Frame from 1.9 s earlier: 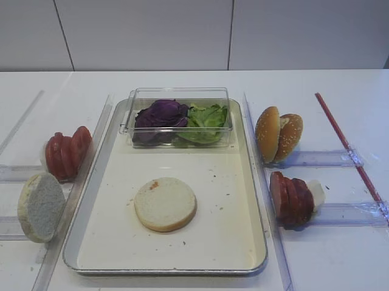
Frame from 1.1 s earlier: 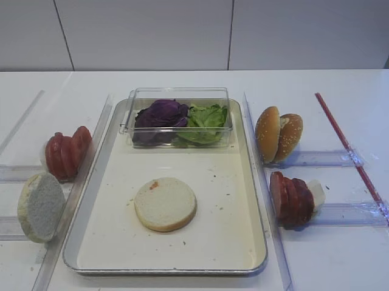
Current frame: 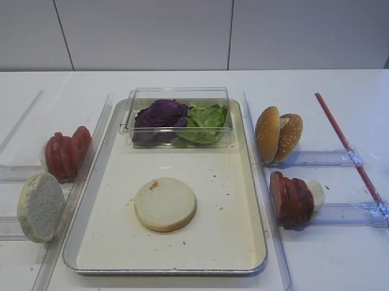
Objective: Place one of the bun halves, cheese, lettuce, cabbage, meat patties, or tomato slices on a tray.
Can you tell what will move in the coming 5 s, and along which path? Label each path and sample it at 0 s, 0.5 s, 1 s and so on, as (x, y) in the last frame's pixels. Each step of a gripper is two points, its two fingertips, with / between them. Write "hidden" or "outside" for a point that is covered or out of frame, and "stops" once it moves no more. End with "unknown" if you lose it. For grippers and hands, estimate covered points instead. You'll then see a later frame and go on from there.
robot's right gripper: outside (337, 36)/(372, 36) (228, 39)/(256, 36) (203, 69)/(228, 65) (188, 89)/(211, 84) (188, 93)/(208, 87) (187, 107)/(203, 98) (189, 115)/(207, 107) (192, 115)/(211, 109) (190, 120)/(209, 114) (198, 120)/(216, 113)

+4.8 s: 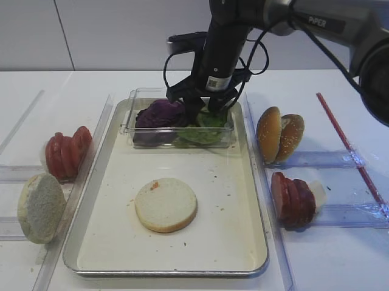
green lettuce leaf: (207, 119) (207, 119) (207, 120) (207, 120) (207, 119) (207, 115) (208, 104) (212, 81) (217, 51) (213, 62) (202, 101)
robot's right gripper: (191, 118)/(210, 112) (197, 123)/(214, 116) (198, 126)/(211, 122) (200, 122)/(209, 119) (204, 121)/(206, 120) (206, 117)/(209, 116) (205, 99)/(208, 98) (205, 74)/(208, 74) (208, 38)/(211, 37) (217, 34)/(220, 33) (205, 94)/(208, 94)

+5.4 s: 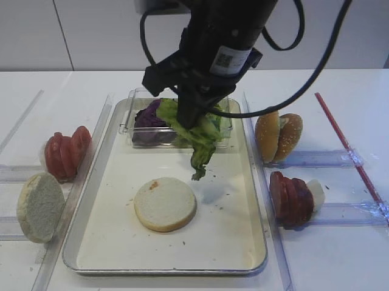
green lettuce leaf: (193, 132) (170, 170) (151, 192) (150, 199) (159, 202) (168, 204) (167, 201) stops
robot's right gripper: (181, 123)/(184, 122) (158, 164)/(161, 163) (137, 188)/(140, 186) (149, 194)/(151, 192) (153, 190)/(158, 186) (155, 190)/(177, 172) (140, 159)/(164, 143) (167, 103)/(193, 96) (242, 50)/(268, 47) (339, 17)/(368, 16) outside

